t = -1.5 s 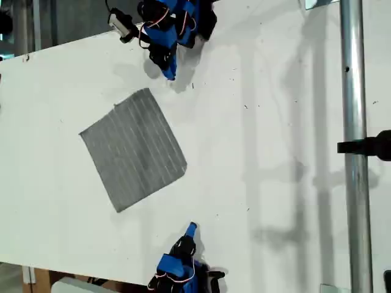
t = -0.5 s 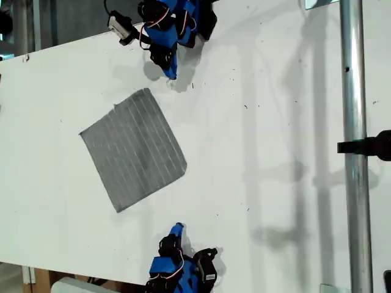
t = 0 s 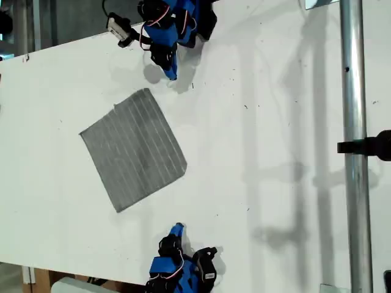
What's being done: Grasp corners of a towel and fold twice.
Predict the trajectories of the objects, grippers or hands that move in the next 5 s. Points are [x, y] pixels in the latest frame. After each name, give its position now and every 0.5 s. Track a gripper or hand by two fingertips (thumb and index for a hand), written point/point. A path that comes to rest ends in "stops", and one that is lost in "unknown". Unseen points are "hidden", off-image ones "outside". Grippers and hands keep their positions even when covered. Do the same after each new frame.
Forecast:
robot's left gripper: [180, 222]/[180, 222] [182, 223]/[182, 223] [184, 223]/[184, 223] [185, 223]/[185, 223] [186, 223]/[186, 223] [187, 223]/[187, 223] [187, 223]/[187, 223] [184, 222]/[184, 222] [170, 199]/[170, 199] [169, 169]/[167, 173] [166, 170]/[158, 185]
robot's right gripper: [173, 76]/[173, 76] [146, 81]/[146, 81] [122, 92]/[122, 92] [118, 92]/[113, 81] [125, 88]/[119, 78] [140, 91]/[133, 80] [145, 94]/[142, 88] [146, 97]/[145, 97] stops

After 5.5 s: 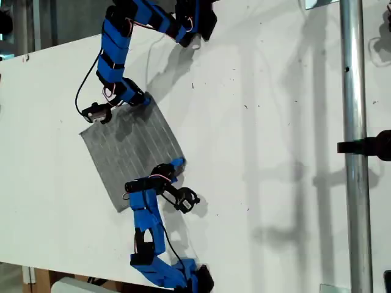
gray striped towel: [133, 150] [132, 151] [139, 153] [157, 155] [170, 157] [154, 162] [142, 162] [145, 162] [148, 162] [145, 158] [142, 154]
human hand: outside outside outside outside outside [385, 48]/[378, 56] [389, 49]/[383, 56] outside [390, 45]/[388, 46] outside outside
robot's left gripper: [175, 171]/[169, 184] [176, 168]/[176, 169] [178, 176]/[178, 176] [203, 194]/[203, 194] [207, 199]/[206, 199] [157, 199]/[157, 200] [140, 203]/[140, 203] [157, 199]/[157, 199] [169, 204]/[168, 206] [163, 208]/[161, 216] [159, 215]/[157, 225]
robot's right gripper: [146, 97]/[145, 97] [146, 97]/[145, 97] [154, 100]/[154, 100] [175, 102]/[175, 102] [179, 110]/[179, 110] [135, 124]/[135, 124] [110, 130]/[110, 130] [138, 125]/[138, 125] [144, 123]/[144, 123] [138, 115]/[138, 115] [125, 111]/[120, 99]

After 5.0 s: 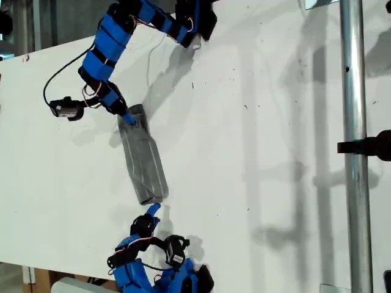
gray striped towel: [142, 154] [142, 154] [142, 154] [142, 154] [142, 154] [142, 154] [141, 155] [150, 142] [154, 139] [158, 137] [161, 135]
human hand: outside outside outside outside outside [386, 51]/[371, 45] [386, 65]/[370, 65] outside outside outside outside
robot's left gripper: [159, 215]/[157, 225] [166, 225]/[166, 228] [187, 220]/[187, 220] [191, 218]/[191, 218] stops
robot's right gripper: [125, 111]/[120, 99] [132, 79]/[133, 67] [169, 82]/[171, 76] [156, 84]/[157, 75] [127, 92]/[122, 78] [127, 109]/[122, 95] [127, 117]/[125, 110] [146, 107]/[146, 107] [150, 75]/[150, 75] [152, 121]/[152, 120] [141, 142]/[141, 130]

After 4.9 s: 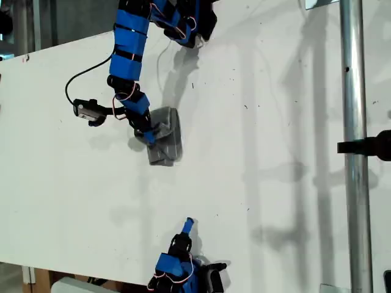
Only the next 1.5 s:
robot's right gripper: [148, 134]/[147, 126] [120, 138]/[122, 129] [160, 86]/[161, 85] [180, 78]/[182, 74]

